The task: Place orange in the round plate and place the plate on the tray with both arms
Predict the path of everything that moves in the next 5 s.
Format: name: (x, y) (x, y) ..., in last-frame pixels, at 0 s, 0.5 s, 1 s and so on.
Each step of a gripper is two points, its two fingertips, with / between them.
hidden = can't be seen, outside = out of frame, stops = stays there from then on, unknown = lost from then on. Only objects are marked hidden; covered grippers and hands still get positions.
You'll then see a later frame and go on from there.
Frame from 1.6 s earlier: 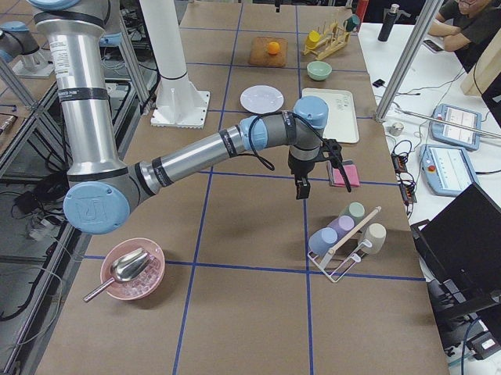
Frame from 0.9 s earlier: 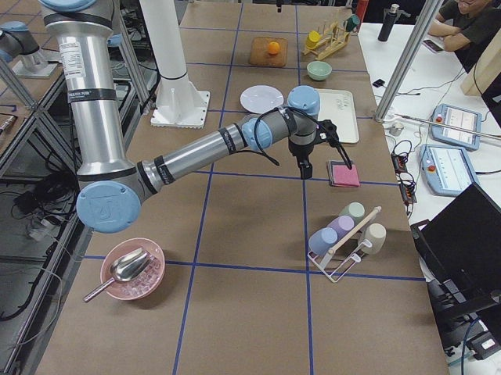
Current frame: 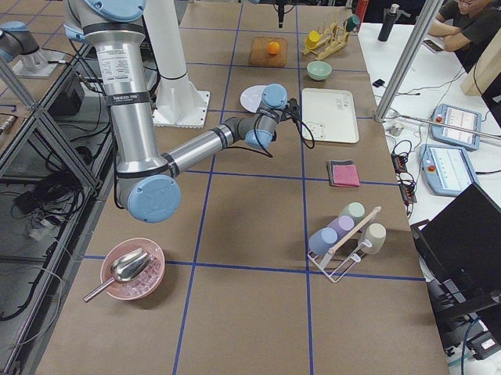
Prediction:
orange: (273, 48) (273, 48) (273, 48) (273, 48) (273, 48) (273, 48) (274, 49) (278, 52) (276, 62) (265, 77) (265, 84)
left gripper: (273, 139)/(277, 138) (266, 129)/(268, 130) (258, 120)/(259, 122) (251, 111)/(251, 115) (251, 111)/(251, 115) (251, 110)/(251, 114) (252, 110)/(252, 114) (255, 109)/(255, 113) (260, 109)/(260, 113) stops
right gripper: (280, 28)/(281, 25) (279, 35)/(279, 32) (278, 43)/(278, 38) (276, 49)/(276, 45) (276, 50)/(276, 45) (276, 51)/(276, 46) (277, 53)/(277, 47) (284, 56)/(283, 50) (282, 66)/(281, 61) (271, 81)/(271, 76) (270, 87)/(269, 81)

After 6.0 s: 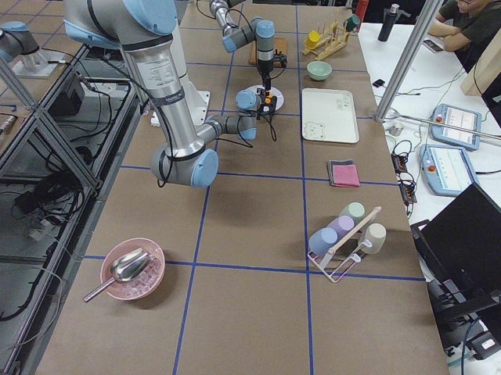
orange: (266, 96) (265, 93) (265, 91) (265, 89) (274, 85) (293, 81) (313, 89) (324, 100) (327, 103) (330, 105) hidden
white round plate: (261, 99) (262, 97) (263, 94) (264, 91) (273, 88) (290, 83) (311, 91) (323, 103) (324, 107) stops
left gripper: (257, 109)/(257, 111) (256, 106)/(256, 108) (256, 102)/(256, 104) (257, 97)/(257, 100) (264, 92)/(264, 95) (277, 86)/(278, 89) (296, 91)/(297, 94) (307, 101)/(307, 104) (308, 105)/(307, 109) (311, 114)/(310, 119) (317, 139)/(318, 141)
right gripper: (268, 96)/(267, 91) (272, 86)/(271, 81) (273, 80)/(273, 76) (275, 75)/(275, 70) (278, 66)/(278, 62) (284, 55)/(284, 50) (289, 42)/(289, 37) (291, 35)/(291, 31) (291, 34)/(291, 30) (290, 31)/(291, 27) (287, 24)/(288, 21)

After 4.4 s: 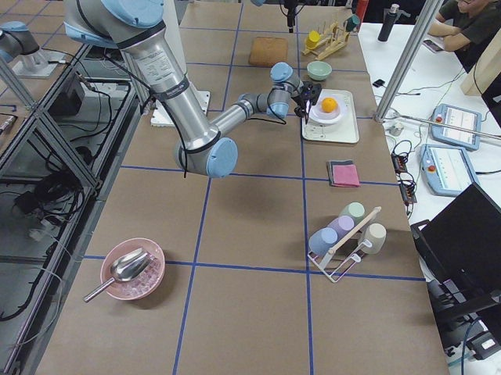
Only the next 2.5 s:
left gripper: (309, 109)/(308, 113) (315, 133)/(316, 136) (321, 158)/(324, 158) (324, 183)/(329, 182) (300, 218)/(305, 217) (283, 241)/(289, 241)
right gripper: (291, 33)/(291, 29) (288, 26)/(288, 22) (285, 18)/(285, 16) (282, 12)/(282, 9) (278, 12)/(279, 9) (276, 12)/(277, 9)

